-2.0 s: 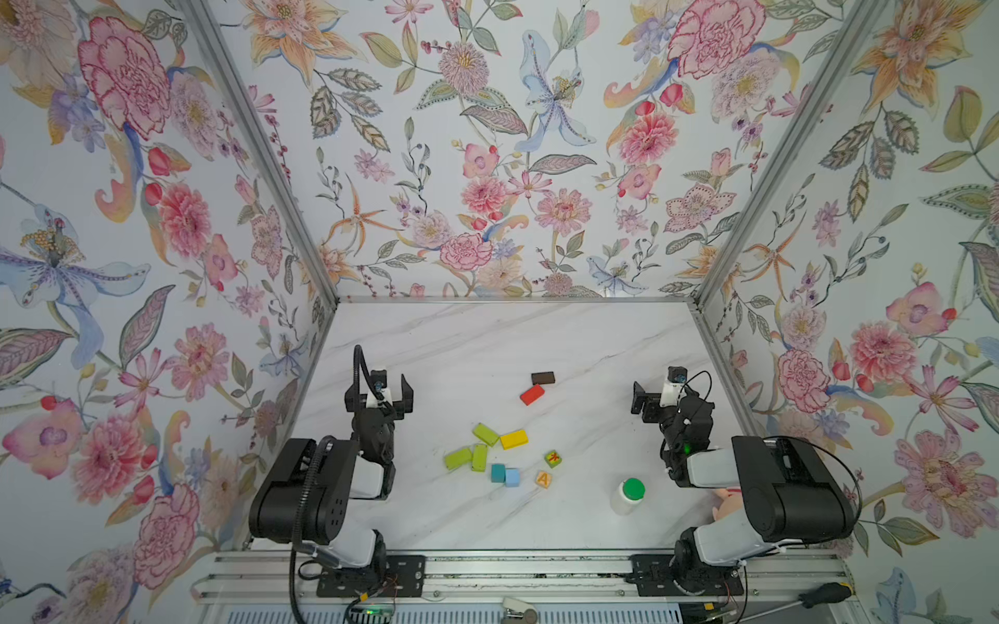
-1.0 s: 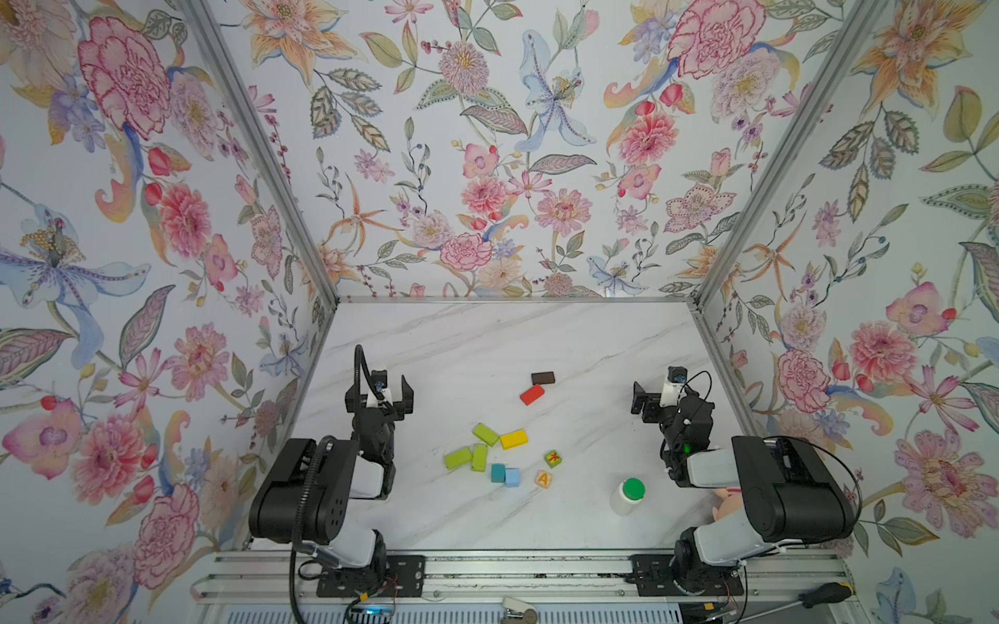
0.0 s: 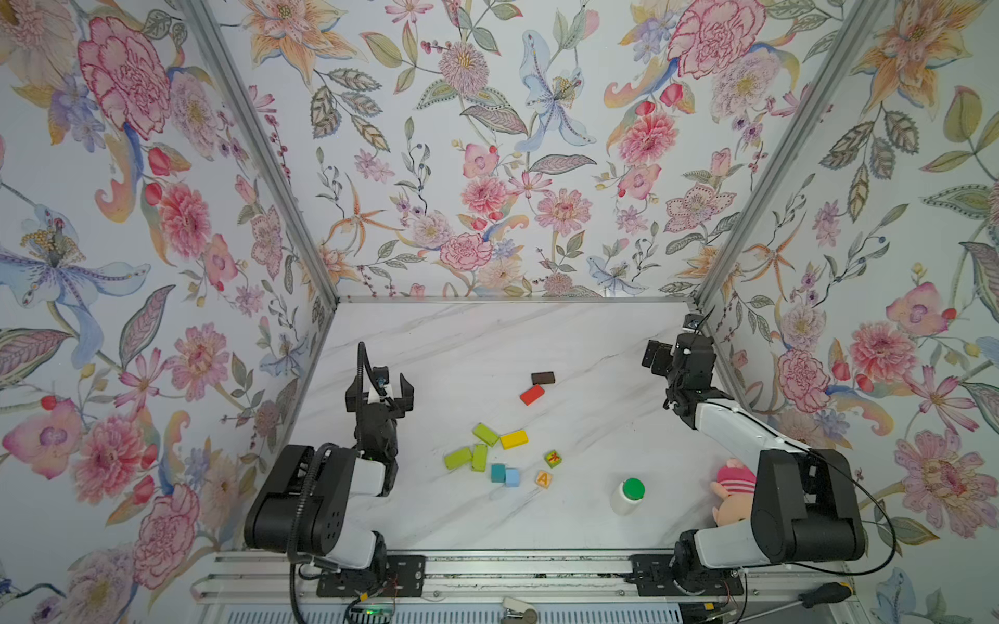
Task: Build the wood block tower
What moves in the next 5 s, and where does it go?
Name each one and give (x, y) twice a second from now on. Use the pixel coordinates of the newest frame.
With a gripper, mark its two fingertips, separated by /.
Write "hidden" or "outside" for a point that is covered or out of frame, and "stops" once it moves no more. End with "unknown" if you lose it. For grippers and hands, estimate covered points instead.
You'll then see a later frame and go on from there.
robot's left gripper: (359, 378)/(401, 376) (385, 341)/(429, 344) (430, 364)/(468, 374) (435, 424)/(471, 431) (432, 452)/(468, 459) (432, 466)/(467, 474) (431, 455)/(465, 466) (420, 428)/(454, 436) (442, 380)/(480, 384) (447, 352)/(489, 357) (451, 351)/(492, 360)
robot's right gripper: (654, 344)/(695, 353) (635, 342)/(677, 348) (610, 338)/(651, 343) (605, 341)/(645, 346) (605, 354)/(645, 359) (604, 360)/(644, 366) (605, 360)/(645, 367) (605, 358)/(644, 365) (560, 361)/(595, 364) (534, 366)/(569, 365) (525, 372)/(554, 370)

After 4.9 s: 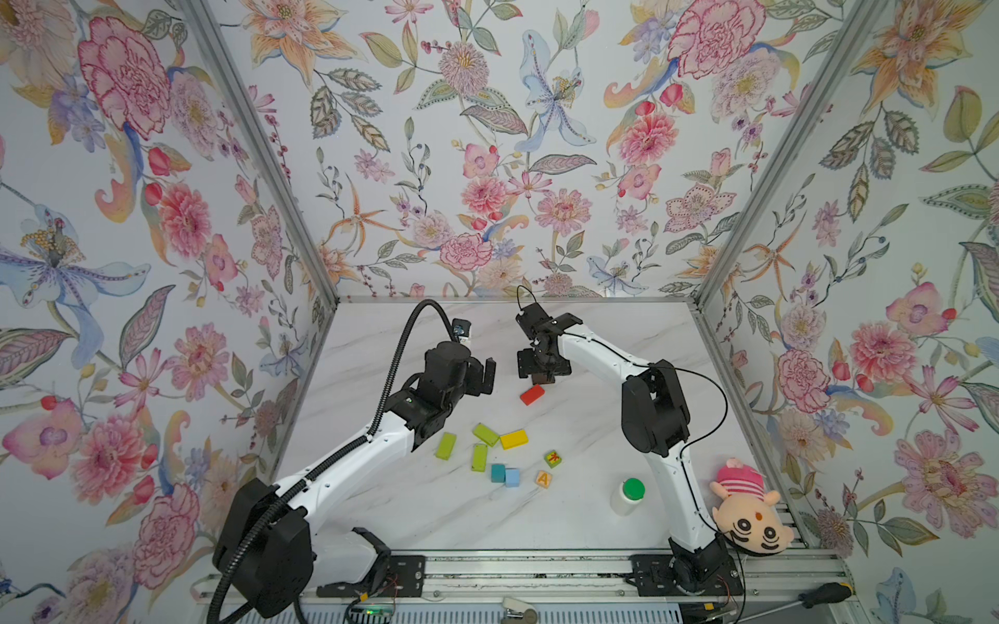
robot's left gripper: (449, 353)/(491, 361) (448, 349)/(489, 358) (441, 347)/(483, 355) (439, 351)/(480, 357) (433, 351)/(475, 355) (420, 355)/(464, 358) (418, 356)/(463, 357) (419, 357)/(464, 358) (420, 353)/(465, 355) (422, 356)/(466, 359) (442, 372)/(486, 377)
robot's right gripper: (525, 373)/(555, 371) (530, 373)/(559, 371) (533, 371)/(558, 371) (529, 374)/(554, 373) (528, 377)/(552, 376) (531, 381)/(553, 379) (536, 378)/(557, 376) (542, 374)/(562, 373) (548, 372)/(569, 371) (546, 371)/(571, 370) (543, 354)/(571, 353)

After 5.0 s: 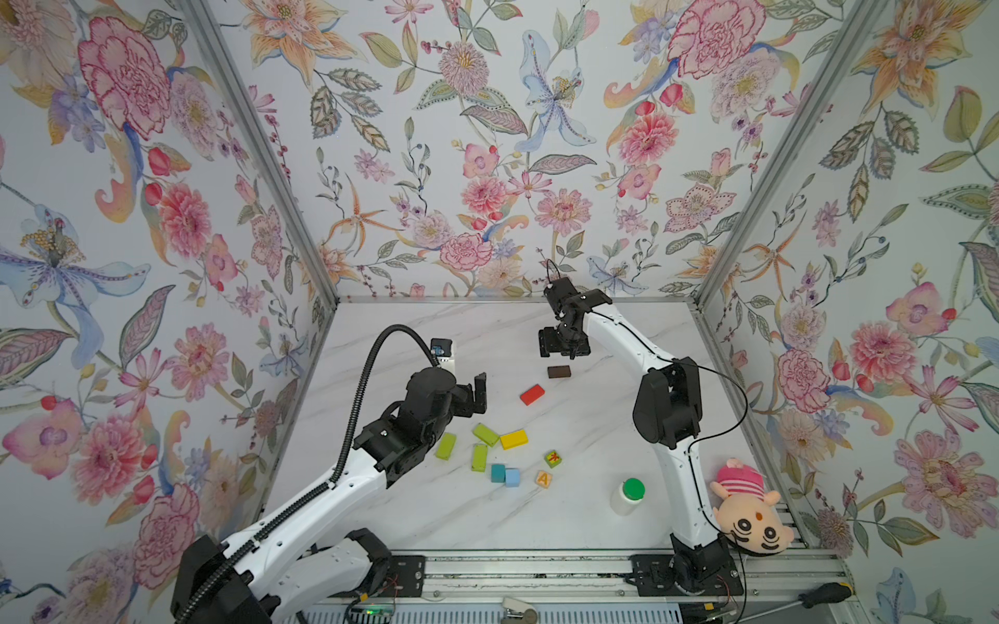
red block: (532, 395) (532, 395) (532, 395) (532, 395) (532, 395) (532, 395) (532, 395) (532, 395) (540, 395) (558, 393) (563, 388)
robot's left gripper: (442, 372)/(486, 377) (445, 386)/(489, 389) (442, 413)/(485, 415) (449, 423)/(492, 427) (446, 423)/(490, 427) (445, 423)/(489, 429) (444, 422)/(488, 428) (445, 417)/(489, 425) (445, 416)/(489, 424) (450, 410)/(494, 420) (457, 394)/(500, 405)
robot's right gripper: (543, 354)/(571, 353) (535, 370)/(564, 366) (517, 386)/(547, 377) (514, 390)/(544, 379) (512, 401)/(540, 387) (516, 404)/(544, 390) (519, 402)/(541, 390) (522, 400)/(541, 391) (530, 400)/(549, 391) (546, 399)/(567, 393) (554, 390)/(575, 387)

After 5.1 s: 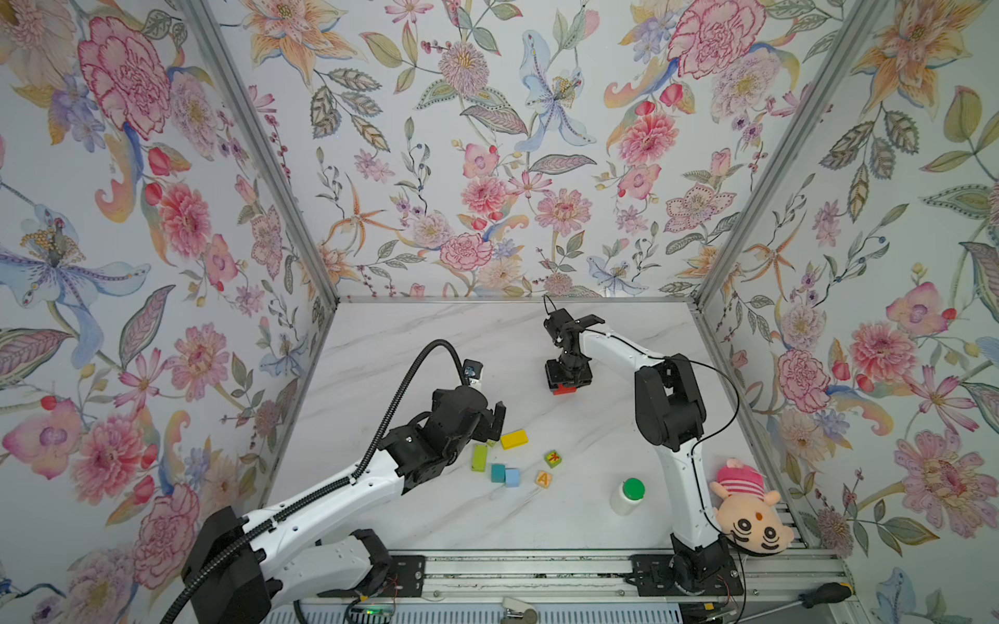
robot's left gripper: (458, 393)/(500, 404) (456, 389)/(498, 401) (455, 388)/(497, 400) (456, 384)/(497, 395) (461, 385)/(503, 395) (487, 410)/(531, 422) (488, 438)/(534, 449) (443, 453)/(487, 459) (442, 454)/(486, 464) (434, 452)/(479, 461) (437, 448)/(482, 456)
robot's right gripper: (553, 389)/(574, 387) (550, 384)/(571, 383) (550, 383)/(571, 382) (544, 381)/(576, 380) (548, 356)/(584, 355) (565, 381)/(603, 379) (578, 409)/(617, 406) (540, 431)/(573, 425) (504, 440)/(539, 431) stops

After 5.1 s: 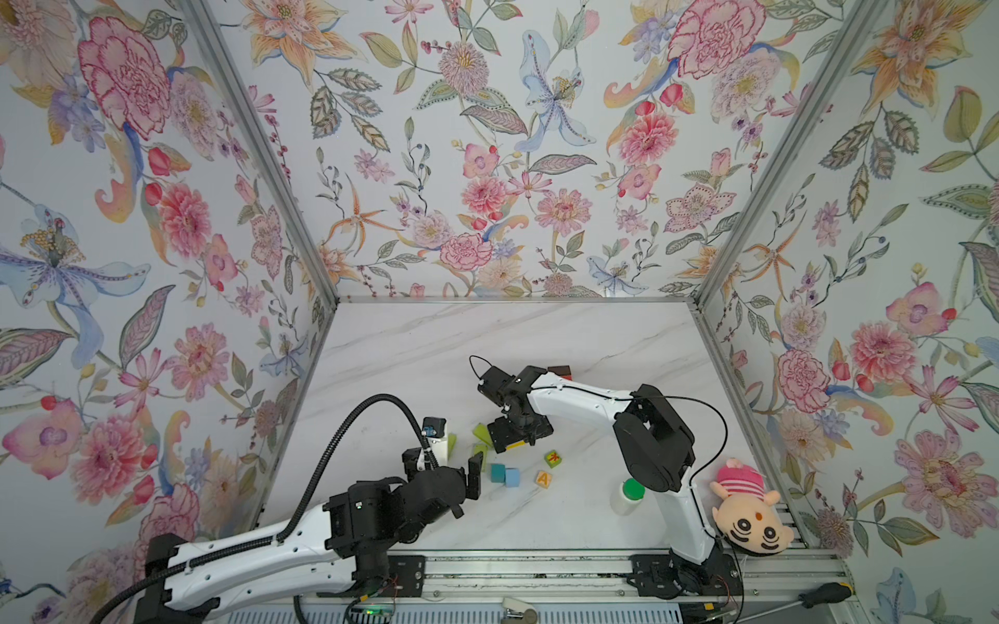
yellow block: (517, 441) (530, 431) (549, 420) hidden hidden (554, 417) stops
robot's left gripper: (437, 447)/(482, 455) (439, 443)/(484, 450) (443, 437)/(488, 444) (447, 434)/(492, 442) (444, 435)/(488, 442) (433, 440)/(478, 447) (432, 438)/(477, 445) (440, 432)/(486, 439) (446, 430)/(491, 437) stops
robot's right gripper: (501, 448)/(535, 436) (518, 437)/(552, 427) (535, 425)/(569, 419) (535, 429)/(570, 425) (516, 441)/(551, 436) (503, 437)/(537, 432) (504, 419)/(537, 417) (522, 399)/(554, 400) (535, 407)/(566, 409) (538, 418)/(569, 420) (539, 416)/(570, 415)

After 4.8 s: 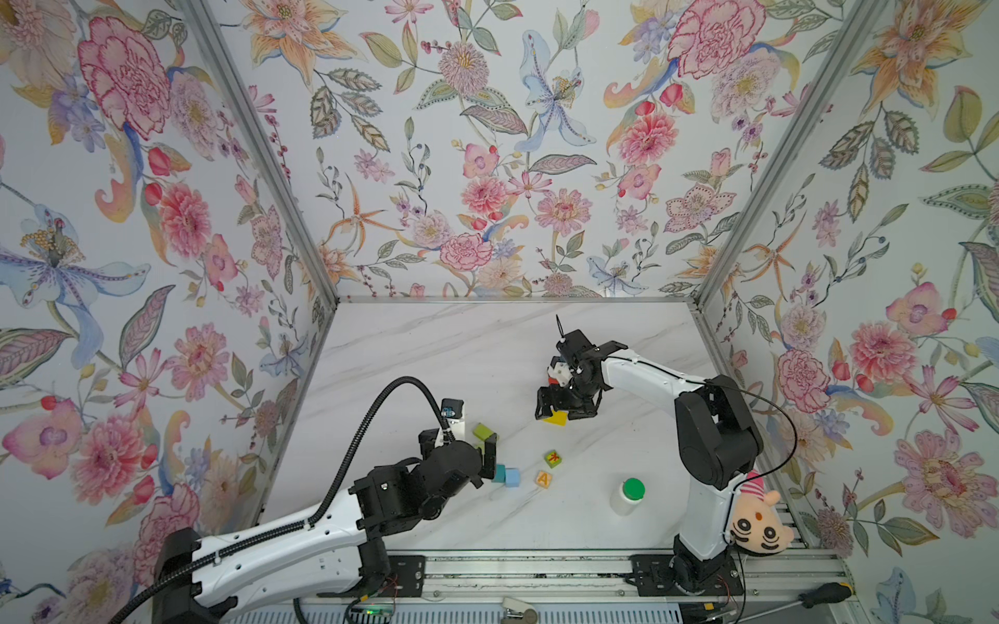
yellow block: (554, 417) (554, 417) (554, 419) (550, 421) (549, 424) (551, 419) (554, 396) (555, 383) stops
robot's left gripper: (450, 429)/(495, 436) (449, 431)/(493, 438) (451, 434)/(495, 441) (451, 434)/(495, 441) (450, 434)/(494, 442) (455, 436)/(498, 447) (461, 423)/(504, 435) (468, 400)/(510, 412) stops
robot's right gripper: (537, 417)/(568, 418) (535, 410)/(565, 405) (533, 415)/(562, 410) (529, 433)/(556, 426) (537, 431)/(557, 426) (544, 426)/(553, 424) (546, 394)/(557, 393) (550, 377)/(560, 376) stops

